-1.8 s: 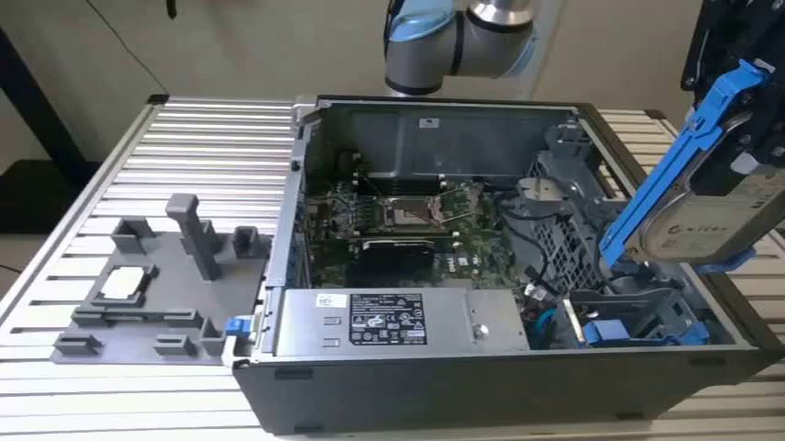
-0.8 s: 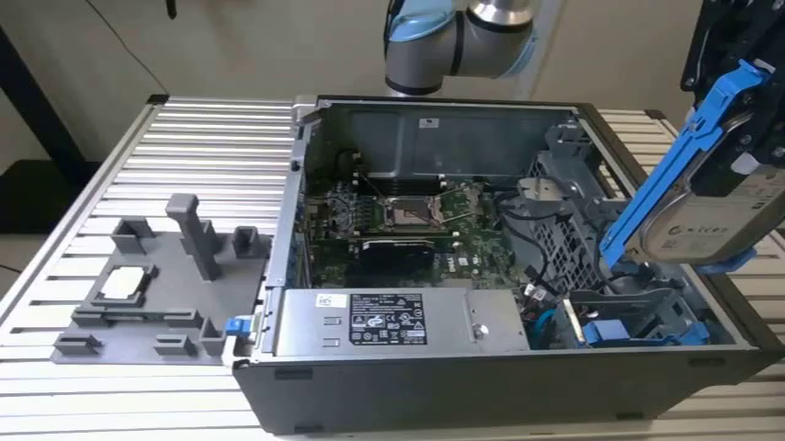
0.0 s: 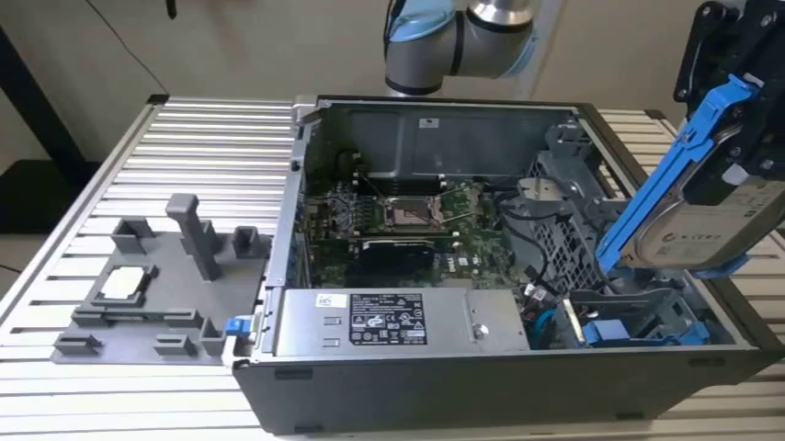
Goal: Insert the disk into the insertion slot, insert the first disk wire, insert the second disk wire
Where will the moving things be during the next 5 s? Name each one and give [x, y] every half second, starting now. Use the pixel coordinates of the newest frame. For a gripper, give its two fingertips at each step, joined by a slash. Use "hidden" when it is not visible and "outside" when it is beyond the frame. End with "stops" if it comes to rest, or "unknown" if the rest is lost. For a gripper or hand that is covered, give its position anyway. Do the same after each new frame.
hard disk in blue caddy: [710, 194] [705, 203] [701, 212] [695, 220] [689, 229] [683, 238] [677, 246] [672, 253] [667, 259] [664, 263] [660, 267]
gripper: [679, 175]/[701, 197] [674, 183]/[694, 205] [669, 191]/[689, 213] [663, 199]/[682, 221] [658, 206]/[676, 229] [653, 214]/[671, 237] [648, 222]/[665, 244] [644, 229]/[660, 251] [642, 235]/[658, 257] [643, 239]/[659, 261] [640, 243]/[655, 265]

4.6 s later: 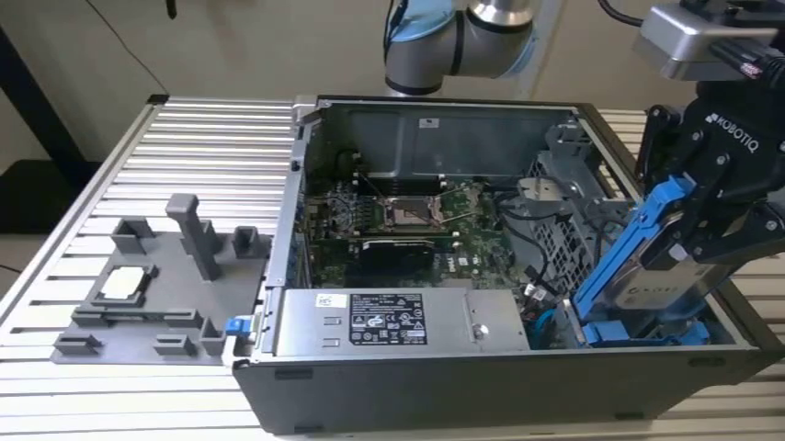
hard disk in blue caddy: [664, 263] [659, 268] [655, 272] [651, 277] [647, 281] [642, 288] [636, 295] [631, 303] [625, 311] stops
gripper: [643, 240]/[658, 262] [639, 244]/[654, 266] [634, 246]/[648, 268] [627, 250]/[641, 271] [622, 255]/[635, 276] [617, 261]/[630, 282] [615, 263]/[628, 284] [614, 262]/[627, 283] [611, 255]/[631, 288] [615, 249]/[636, 283] [617, 245]/[638, 279]

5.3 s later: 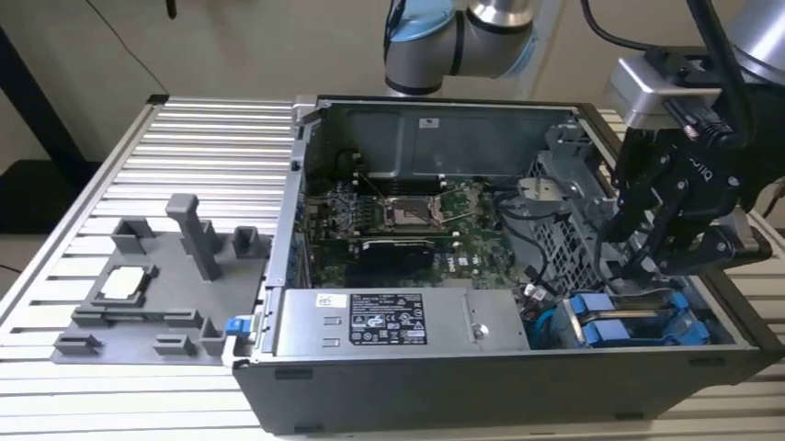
gripper: [615, 237]/[635, 271] [621, 227]/[640, 262] [635, 224]/[655, 258] [644, 223]/[665, 257] [654, 223]/[675, 257] [663, 223]/[685, 256] [671, 222]/[694, 256] stops

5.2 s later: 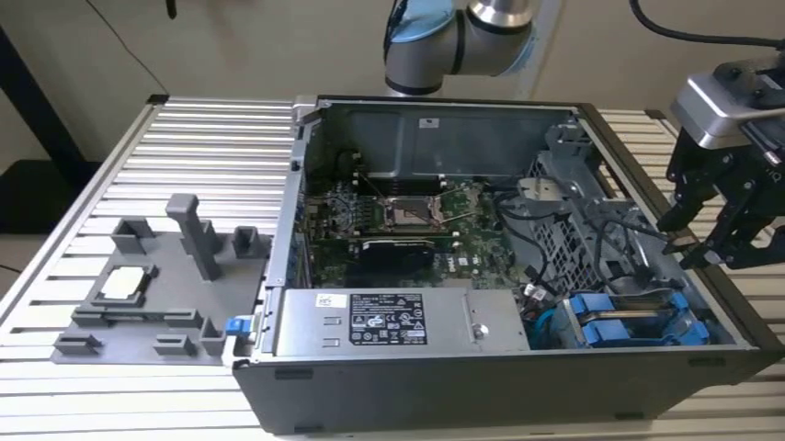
gripper: [670, 224]/[693, 258] [670, 224]/[693, 258] [673, 231]/[687, 252] [677, 237]/[683, 246] [677, 237]/[682, 246] [676, 238]/[682, 247] [676, 244]/[682, 253] [671, 249]/[677, 257] [665, 252]/[670, 260] [662, 258]/[667, 267] [662, 265]/[667, 274]

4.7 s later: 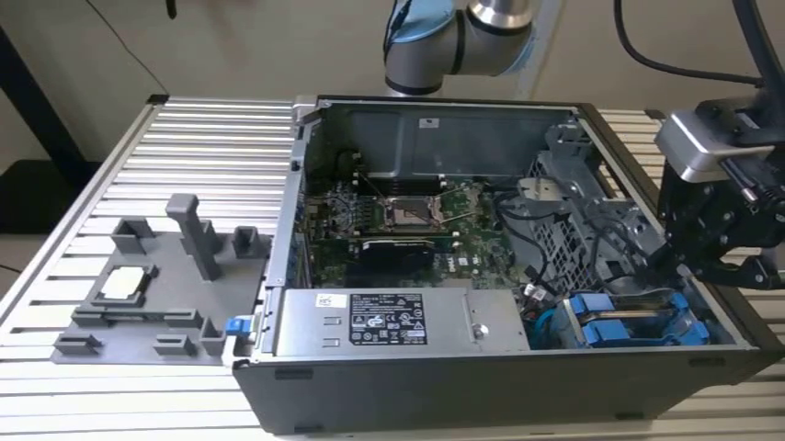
gripper: [662, 262]/[667, 271] [662, 265]/[667, 274] [663, 267]/[669, 276] [662, 271]/[668, 279] [660, 274]/[665, 283] [659, 277]/[664, 285] stops

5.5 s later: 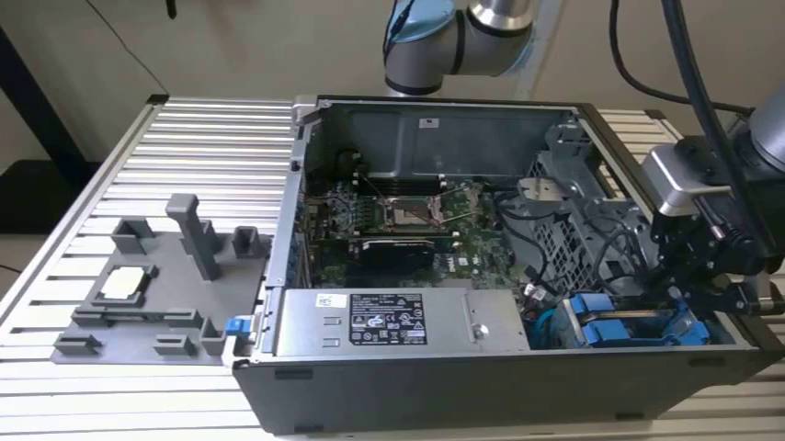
gripper: [657, 282]/[662, 290] [655, 282]/[660, 291] [654, 284]/[658, 293] [652, 286]/[657, 295] [651, 287]/[656, 296] [649, 283]/[658, 299] [659, 272]/[668, 287] [672, 257]/[682, 273] [683, 245]/[693, 262] [682, 245]/[693, 261] [676, 237]/[686, 252]

